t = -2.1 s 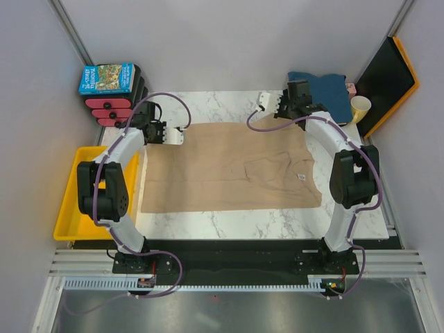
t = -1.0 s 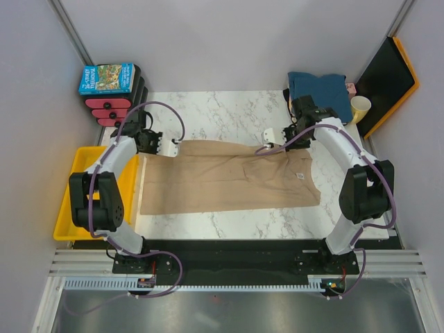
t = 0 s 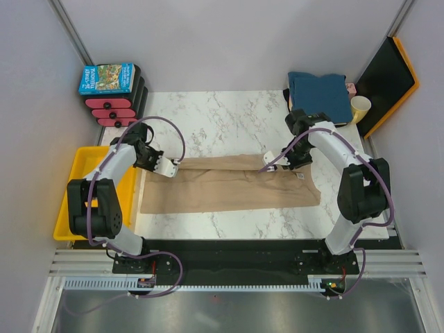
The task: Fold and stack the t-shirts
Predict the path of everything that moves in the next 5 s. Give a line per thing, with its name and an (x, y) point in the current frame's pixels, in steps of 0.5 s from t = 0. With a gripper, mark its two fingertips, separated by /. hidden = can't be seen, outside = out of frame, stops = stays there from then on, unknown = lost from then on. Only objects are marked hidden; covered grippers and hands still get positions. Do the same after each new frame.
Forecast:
tan t-shirt: (230, 184) (230, 184) (230, 184) (230, 184) (231, 184) (232, 187) (232, 189) (232, 189) (232, 188) (230, 172) (229, 163)
robot's left gripper: (148, 162)/(148, 162) (149, 165)/(148, 165) (147, 174)/(147, 175) (148, 173)/(145, 180) (148, 149)/(144, 160) (158, 150)/(153, 161) (168, 155)/(164, 165) (170, 149)/(167, 160) (171, 151)/(168, 161) (165, 142)/(164, 152) (163, 138)/(162, 148)
robot's right gripper: (297, 168)/(297, 168) (297, 170)/(297, 170) (295, 173)/(295, 173) (294, 176)/(294, 176) (294, 180)/(294, 180) (296, 186)/(293, 184) (295, 187)/(286, 178) (290, 166)/(290, 166) (290, 165)/(290, 165) (284, 148)/(284, 148) (279, 132)/(279, 127)

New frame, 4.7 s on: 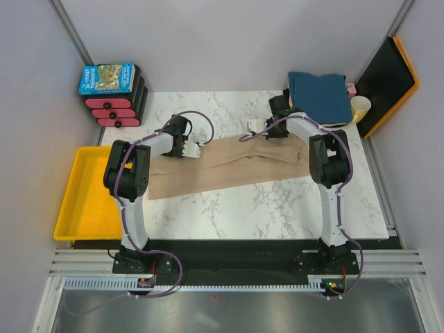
robot's left gripper: (164, 141)/(163, 151) (163, 136)/(162, 146) (164, 130)/(164, 140) (166, 125)/(165, 136) (168, 126)/(167, 136) (170, 125)/(169, 136) (171, 125)/(170, 136) (172, 125)/(171, 136) (173, 125)/(172, 136) (171, 142)/(169, 153) (174, 145)/(170, 155)
robot's right gripper: (280, 134)/(280, 134) (280, 129)/(280, 121) (272, 140)/(272, 132) (273, 148)/(273, 144) (273, 149)/(273, 149) (272, 145)/(272, 145) (277, 164)/(277, 164) (275, 184)/(272, 179) (286, 151)/(286, 151) (282, 147)/(282, 147) (273, 133)/(273, 133)

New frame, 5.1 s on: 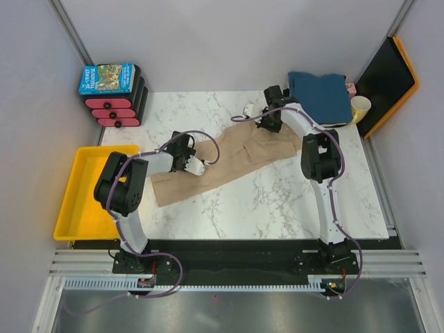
tan t-shirt: (228, 157) (228, 160) (229, 163) (228, 164) (228, 161) (228, 157) (228, 154) (228, 154) (228, 154) (230, 155) (237, 162)
robot's left gripper: (175, 147)/(171, 157) (198, 160)/(191, 169) (209, 172)/(201, 181) (200, 134)/(196, 146) (175, 113)/(177, 124) (162, 108)/(165, 120) (158, 112)/(162, 124) (138, 109)/(147, 121) (120, 110)/(135, 122) (124, 112)/(138, 124) (139, 125)/(150, 139)
robot's right gripper: (271, 131)/(271, 131) (251, 119)/(251, 119) (248, 109)/(248, 108) (261, 97)/(261, 97) (267, 117)/(267, 117) (258, 113)/(258, 113) (254, 108)/(254, 108) (243, 105)/(243, 105) (229, 160)/(229, 160) (225, 179)/(225, 179) (238, 185)/(237, 184)

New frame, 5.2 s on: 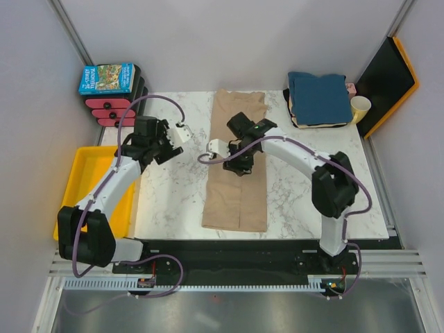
robot's left gripper: (158, 135)/(168, 151) (195, 178)/(188, 198) (207, 210)/(196, 226) (214, 213)/(203, 230) (216, 205)/(209, 218) (215, 198)/(207, 211) (215, 190)/(208, 203) (209, 206)/(200, 222) (211, 209)/(202, 225) (209, 215)/(204, 223) (205, 222)/(205, 222)
robot's right gripper: (239, 175)/(239, 165) (278, 208)/(269, 191) (282, 226)/(267, 215) (263, 220)/(252, 212) (262, 222)/(251, 213) (261, 223)/(251, 214) (260, 223)/(250, 214) (262, 225)/(253, 216) (261, 228)/(252, 219) (263, 231)/(258, 226) (258, 230)/(258, 230)

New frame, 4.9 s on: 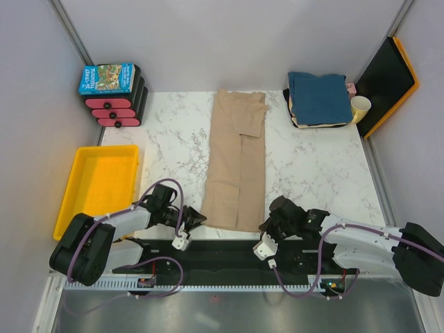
tan t-shirt: (237, 162) (236, 159) (235, 147) (233, 146) (230, 158) stops
robot's left gripper: (206, 220)/(204, 222) (207, 211)/(207, 211) (208, 181)/(208, 181) (200, 188)/(200, 188) (198, 205)/(198, 205) (206, 197)/(206, 197) (205, 176)/(205, 176) (207, 162)/(207, 162) (209, 158)/(209, 158) (210, 156)/(209, 159) (213, 148)/(206, 169)
robot's right gripper: (259, 230)/(259, 230) (258, 223)/(258, 223) (256, 204)/(256, 204) (257, 187)/(257, 187) (264, 198)/(264, 198) (255, 186)/(255, 186) (254, 169)/(254, 169) (252, 162)/(252, 162) (253, 157)/(253, 157) (254, 157)/(254, 157) (255, 160)/(255, 148)

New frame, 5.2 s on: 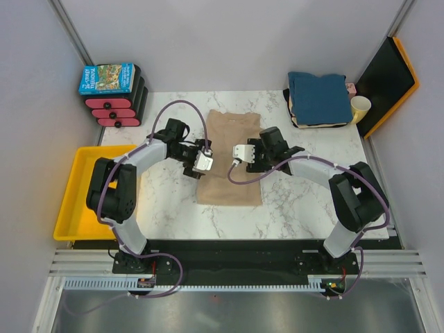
tan t-shirt: (231, 160) (231, 160) (231, 160) (231, 160) (230, 160) (228, 163) (230, 175) (231, 175) (230, 173) (231, 171) (231, 166)
robot's left gripper: (212, 153)/(206, 173) (205, 167)/(198, 188) (205, 196)/(195, 214) (210, 187)/(200, 204) (204, 201)/(204, 201) (203, 197)/(203, 197) (200, 198)/(200, 198) (212, 161)/(212, 161) (210, 156)/(210, 156) (213, 146)/(213, 146) (211, 130)/(207, 152)
robot's right gripper: (259, 164)/(259, 146) (265, 174)/(264, 155) (266, 206)/(258, 189) (260, 207)/(252, 193) (253, 202)/(253, 202) (251, 193)/(251, 193) (260, 200)/(260, 200) (258, 176)/(258, 176) (256, 153)/(256, 153) (256, 153)/(256, 151) (256, 140)/(257, 125)

